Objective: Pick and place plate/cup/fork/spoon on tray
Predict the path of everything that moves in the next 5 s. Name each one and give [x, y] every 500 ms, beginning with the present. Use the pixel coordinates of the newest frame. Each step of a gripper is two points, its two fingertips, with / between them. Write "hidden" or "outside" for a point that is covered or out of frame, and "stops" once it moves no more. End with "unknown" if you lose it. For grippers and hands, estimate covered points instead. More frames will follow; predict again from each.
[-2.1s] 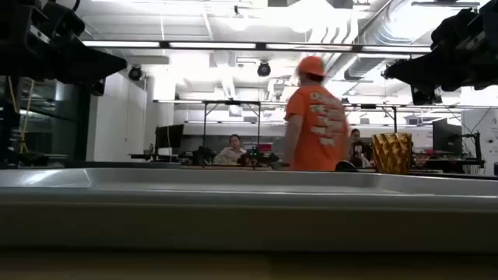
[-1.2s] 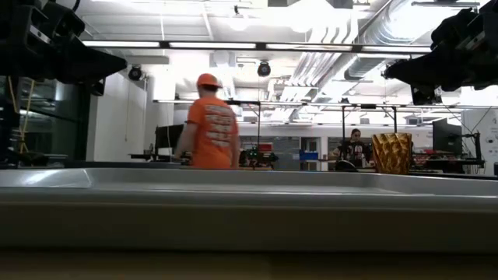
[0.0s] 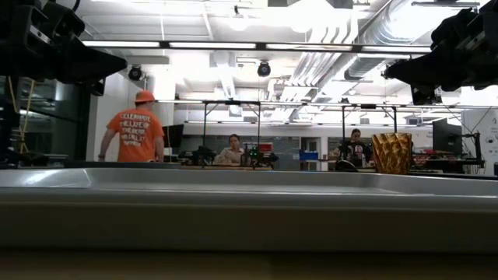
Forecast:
robot's right gripper: [388, 72]/[388, 72] [388, 72]/[388, 72] [388, 72]/[388, 72] [388, 72]/[388, 72] [388, 72]/[388, 72] [388, 72]/[388, 72] [388, 72]/[388, 72] [388, 72]/[388, 72] [403, 21]/[403, 21] [377, 57]/[383, 62] [378, 126]/[391, 125]

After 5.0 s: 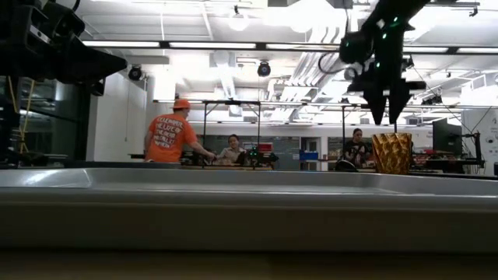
amber textured cup: [392, 155] [392, 155] [381, 122] [363, 91] [359, 146] [353, 145] stops
robot's left gripper: [125, 65]/[125, 65] [126, 65]/[125, 65] [126, 65]/[125, 65] [126, 65]/[125, 65] [126, 65]/[125, 65] [126, 65]/[125, 65] [125, 65]/[125, 65] [128, 50]/[128, 50] [147, 74]/[153, 61] [132, 138]/[144, 136] [129, 174]/[140, 178]
robot's right gripper: [378, 126]/[391, 125] [380, 149]/[390, 147] [370, 114]/[370, 114] [367, 67]/[367, 67] [363, 128]/[363, 128] [349, 129]/[349, 130] [339, 77]/[337, 91] [374, 45]/[376, 55] [371, 65]/[382, 77] [369, 71]/[379, 83] [367, 72]/[377, 83]

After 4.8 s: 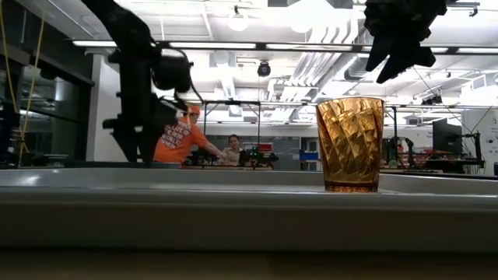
dark blue plate: [122, 166] [129, 158] [159, 122] [163, 86] [213, 122] [212, 148] [199, 167] [196, 171] stops
robot's left gripper: [134, 163]/[147, 164] [134, 174]/[136, 175] [162, 90]/[162, 90] [68, 44]/[68, 44] [108, 122]/[108, 122] [99, 158]/[89, 160] [96, 153]/[53, 155] [129, 27]/[100, 5] [187, 42]/[193, 28] [170, 73]/[178, 62] [169, 73]/[178, 62]
robot's right gripper: [368, 72]/[377, 83] [365, 72]/[375, 82] [361, 71]/[371, 81] [361, 74]/[369, 81] [358, 71]/[366, 80] [356, 70]/[365, 80] [355, 70]/[364, 80] [354, 67]/[362, 78] [315, 72]/[326, 86] [276, 145]/[293, 149] [269, 174]/[286, 175]

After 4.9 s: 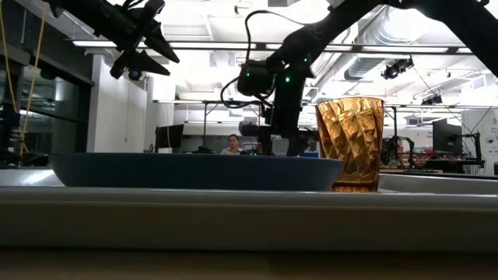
fork with beige handle: hidden hidden hidden hidden [251, 66] [251, 68] [224, 78] [149, 93] [74, 109] [46, 135] [51, 148]
robot's left gripper: [170, 73]/[178, 62] [169, 73]/[178, 62] [172, 70]/[180, 59] [204, 58]/[210, 43] [226, 66]/[232, 51] [232, 68]/[236, 57] [229, 69]/[230, 69] [203, 53]/[203, 53] [95, 73]/[95, 72] [123, 117]/[123, 117] [123, 121]/[123, 121]
robot's right gripper: [268, 170]/[285, 171] [278, 183]/[290, 183] [301, 143]/[303, 143] [248, 64]/[250, 66] [246, 64]/[248, 66] [256, 73]/[258, 74] [254, 71]/[262, 75] [291, 51]/[302, 65] [325, 60]/[333, 67] [318, 62]/[327, 69] [318, 62]/[327, 69]

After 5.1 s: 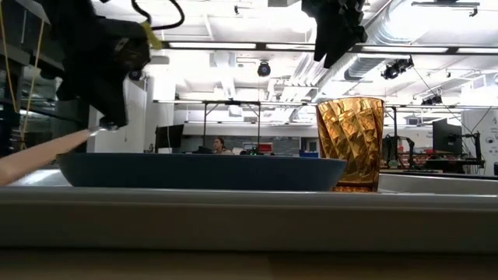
dark blue plate: [202, 171] [210, 172] stops
fork with beige handle: [51, 149] [72, 158] [60, 164] [49, 170] [44, 176] [49, 181] [53, 184] stops
robot's left gripper: [123, 125]/[123, 125] [143, 132]/[143, 132] [123, 124]/[123, 124] [114, 151]/[114, 151] [107, 177]/[107, 177] [109, 179]/[114, 175] [111, 168]/[121, 156] [28, 127]/[27, 125] outside outside outside

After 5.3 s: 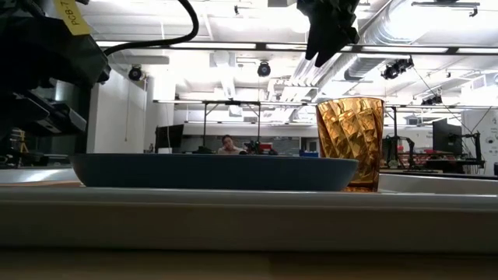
robot's left gripper: outside outside outside outside outside outside [28, 110]/[28, 110] [165, 45]/[165, 45] [189, 2]/[189, 2] stops
robot's right gripper: [308, 60]/[317, 67] [308, 60]/[316, 67] [308, 60]/[316, 67] [308, 60]/[316, 67] [308, 60]/[316, 67] [308, 60]/[316, 67] [307, 62]/[316, 68] [254, 61]/[265, 73] [244, 142]/[257, 151] [241, 137]/[245, 139] [232, 158]/[232, 158]

